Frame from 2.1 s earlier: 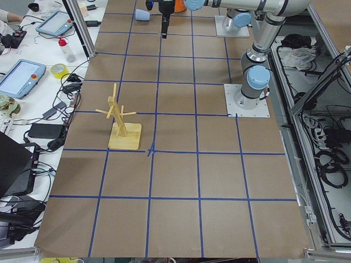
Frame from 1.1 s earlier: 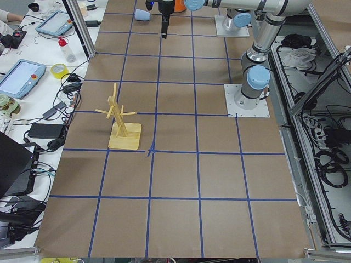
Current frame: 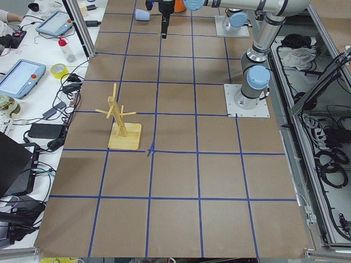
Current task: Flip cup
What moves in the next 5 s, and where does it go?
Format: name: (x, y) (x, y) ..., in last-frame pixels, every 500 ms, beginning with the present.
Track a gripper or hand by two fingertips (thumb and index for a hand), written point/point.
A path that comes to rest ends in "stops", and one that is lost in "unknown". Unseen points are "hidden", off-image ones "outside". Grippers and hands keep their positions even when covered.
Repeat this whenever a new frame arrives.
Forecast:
light blue cup: (143, 15) (143, 15) (143, 15) (143, 15) (143, 15) (143, 15) (140, 16) (137, 20) (139, 32) (140, 43) (145, 51)
robot's right gripper: outside (134, 2)/outside (138, 9)/(141, 2) (140, 16)/(143, 9) (141, 19)/(143, 12) (141, 19)/(143, 14) (139, 18)/(139, 13) (138, 25)/(135, 20) (141, 37)/(134, 32) (146, 45)/(136, 42) (152, 54)/(142, 52)

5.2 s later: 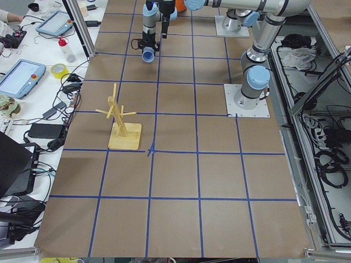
robot's left gripper: (164, 39)/(166, 28) (165, 38)/(166, 28) (165, 38)/(166, 28) (165, 38)/(166, 28) (165, 37)/(167, 27) (165, 37)/(167, 25) (157, 45)/(158, 30) (153, 52)/(155, 37) (151, 57)/(151, 42) (147, 62)/(148, 48) (147, 62)/(147, 49)
robot's right gripper: (154, 56)/(144, 54) (155, 58)/(145, 56) (156, 58)/(145, 57) (156, 52)/(143, 50) (152, 36)/(139, 31) (153, 7)/outside outside outside outside stops

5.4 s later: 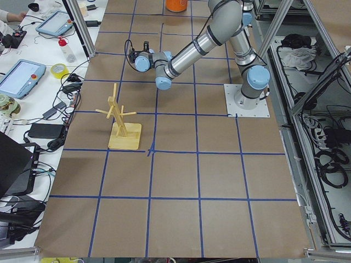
light blue cup: (150, 58) (150, 58) (150, 58) (150, 58) hidden hidden hidden (136, 74) (134, 82) (133, 88) (133, 88)
human hand: (22, 18)/(26, 13) (17, 23)/(23, 19) (12, 29)/(19, 25) (7, 34)/(15, 31) (7, 35)/(16, 33) (8, 36)/(16, 35) stops
robot's left gripper: (147, 59)/(147, 45) (149, 60)/(149, 48) (150, 58)/(149, 49) (149, 53)/(148, 50) (148, 51)/(148, 50) (136, 39)/(136, 38) (135, 48)/(134, 48) (137, 66)/(137, 66) (138, 78)/(138, 78) (135, 82)/(135, 81) (134, 81)/(135, 80)

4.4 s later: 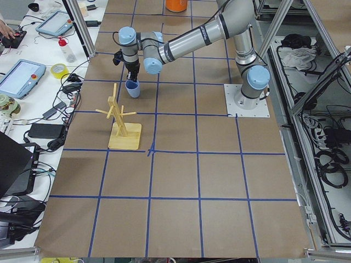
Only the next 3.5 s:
robot's left gripper: (135, 82)/(136, 81) (135, 81)/(135, 80) (133, 79)/(139, 71) (146, 62)/(150, 51) (162, 41)/(163, 31) (169, 35)/(169, 25) stops

